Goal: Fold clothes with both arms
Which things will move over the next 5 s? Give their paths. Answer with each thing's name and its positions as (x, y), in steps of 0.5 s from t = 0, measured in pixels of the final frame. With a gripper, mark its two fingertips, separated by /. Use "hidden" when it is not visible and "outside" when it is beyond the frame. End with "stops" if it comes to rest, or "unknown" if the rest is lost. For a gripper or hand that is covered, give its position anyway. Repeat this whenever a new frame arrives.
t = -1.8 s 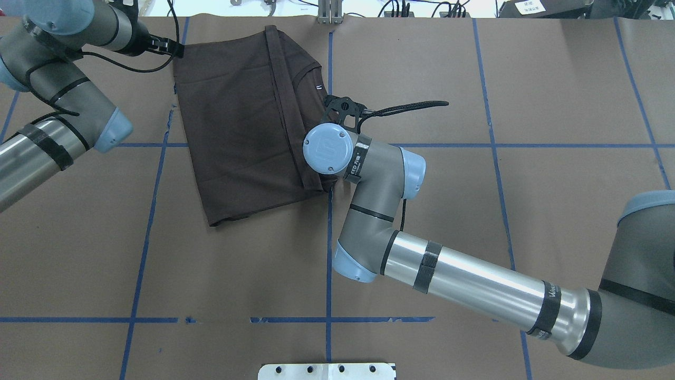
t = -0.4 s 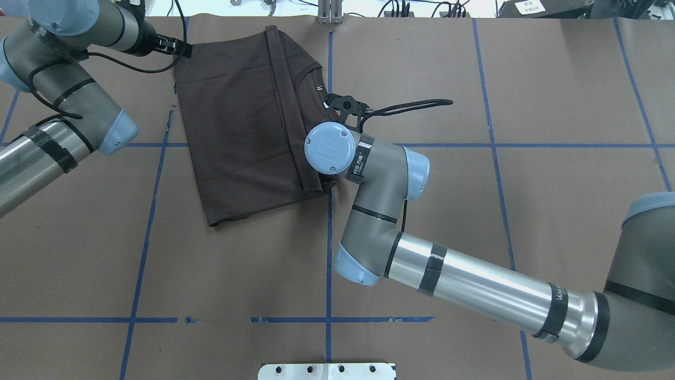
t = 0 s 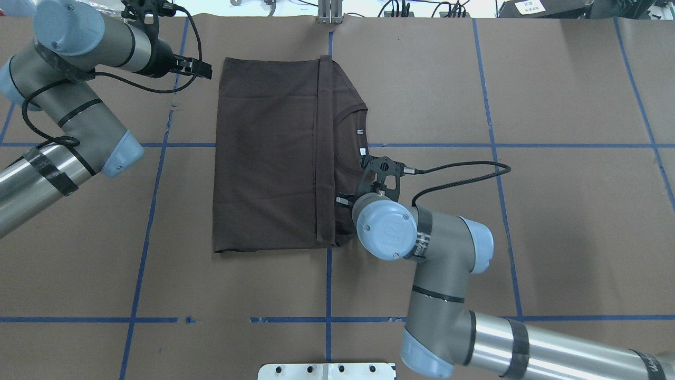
dark brown T-shirt: (287, 154) (317, 187) (333, 198) stops
robot's left gripper: (177, 69)/(211, 75) (185, 79)/(218, 85) (184, 81)/(218, 86) (183, 82)/(217, 88) (183, 83)/(216, 89) (183, 85)/(216, 90) (181, 88)/(214, 93) stops
robot's right gripper: (362, 201)/(362, 201) (396, 241)/(396, 241) (408, 248)/(413, 249) (388, 263)/(423, 259) (365, 287)/(404, 274) (367, 289)/(391, 278) (368, 288)/(387, 279) (360, 296)/(382, 284) (361, 296)/(380, 286) (370, 284)/(371, 284) (387, 279)/(388, 279)

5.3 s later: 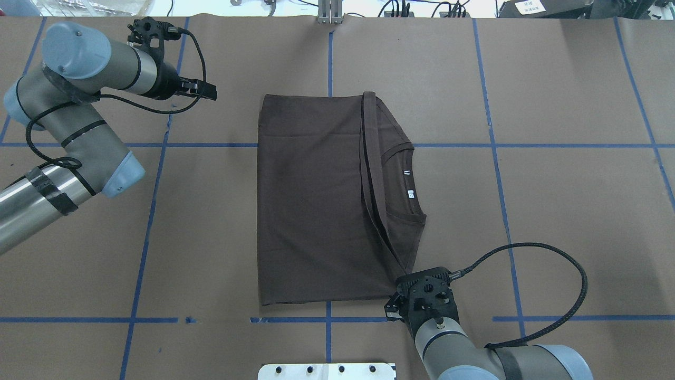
robot's left gripper: (182, 91)/(215, 96) (183, 92)/(216, 97) (186, 94)/(219, 98) (215, 130)/(249, 129) (235, 226)/(270, 219) (251, 295)/(281, 283) (262, 310)/(285, 300) stops
robot's right gripper: (406, 283)/(406, 282) (410, 294)/(411, 294) (395, 296)/(419, 293) (370, 280)/(412, 281) (375, 252)/(414, 263) (382, 240)/(419, 254) stops

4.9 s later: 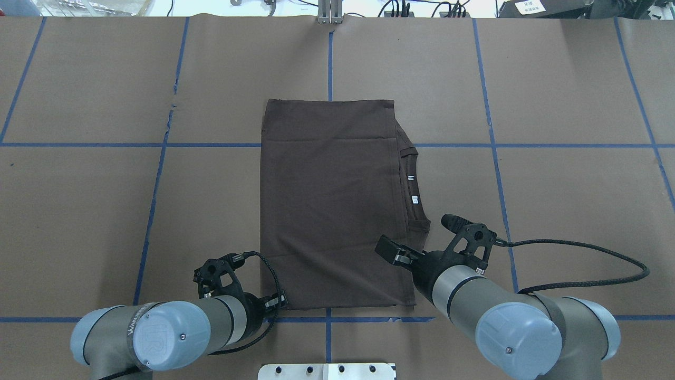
robot's left gripper: (265, 309)/(285, 301) (277, 305)/(278, 305) (280, 305)/(281, 304) stops
robot's right gripper: (383, 240)/(420, 254) (384, 240)/(421, 254) (384, 243)/(421, 260) (389, 260)/(427, 275) (387, 270)/(422, 283) (384, 271)/(417, 283) (384, 273)/(417, 285) (384, 275)/(416, 286) (385, 274)/(413, 286) (385, 274)/(411, 285) (394, 276)/(402, 280)

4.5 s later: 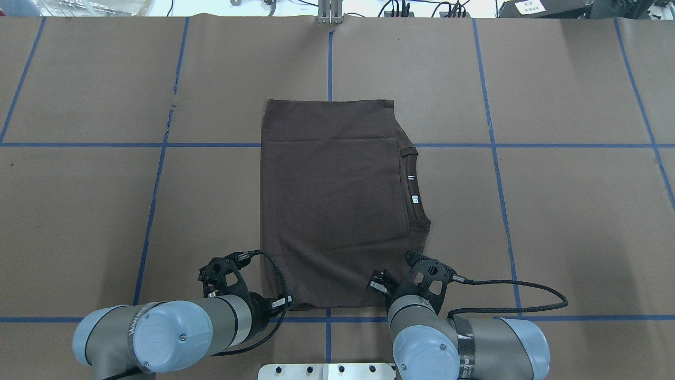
dark brown T-shirt: (340, 205) (337, 210) (334, 215) (331, 221) (326, 232) (324, 207) (322, 199) (322, 197) stops
robot's left gripper: (283, 305)/(284, 304) (284, 305)/(285, 304) (285, 305)/(285, 304) (272, 316)/(273, 316) (259, 306)/(260, 306) (259, 218)/(260, 218) (254, 176)/(255, 176) (251, 168)/(252, 168) (250, 168)/(254, 167) (223, 152)/(259, 150) (218, 149)/(257, 148)
robot's right gripper: (385, 274)/(411, 286) (393, 276)/(404, 281) (395, 277)/(397, 278) (389, 278)/(392, 279) (393, 283)/(396, 284) (379, 217)/(381, 218) (364, 166)/(366, 167) (362, 153)/(364, 154) (359, 155)/(368, 159) (330, 163)/(365, 172) (319, 195)/(357, 195)

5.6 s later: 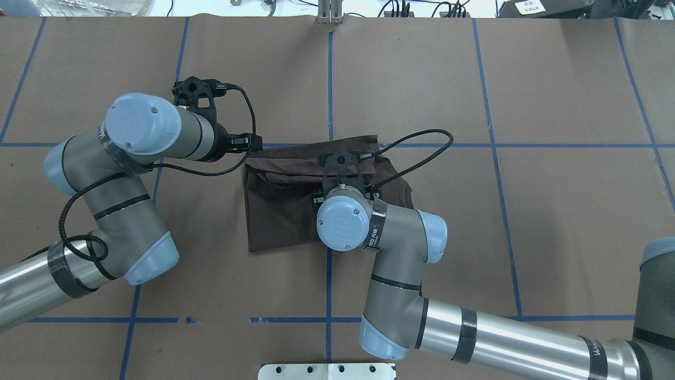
robot's left gripper: (217, 149)/(255, 148) (217, 149)/(256, 147) (216, 151)/(255, 148) (239, 172)/(277, 167) (253, 190)/(289, 185) (244, 168)/(280, 163) (204, 126)/(241, 124) (199, 106)/(236, 106) (203, 104)/(242, 104) (136, 99)/(179, 107) (10, 95)/(55, 111)
robot's right gripper: (329, 191)/(366, 187) (339, 152)/(375, 150) (353, 97)/(389, 98) (361, 81)/(399, 84) (371, 88)/(410, 91) (372, 88)/(410, 91) (373, 89)/(411, 92) (373, 91)/(411, 95) (382, 92)/(421, 94) (477, 102)/(518, 95) (627, 138)/(669, 127)

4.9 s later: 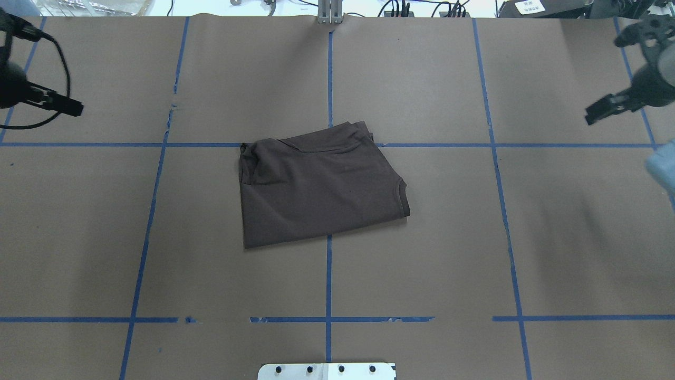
robot's left gripper: (38, 94)/(83, 110) outside/(1, 117) outside outside outside stops
robot's right gripper: (588, 122)/(629, 110) outside outside stops

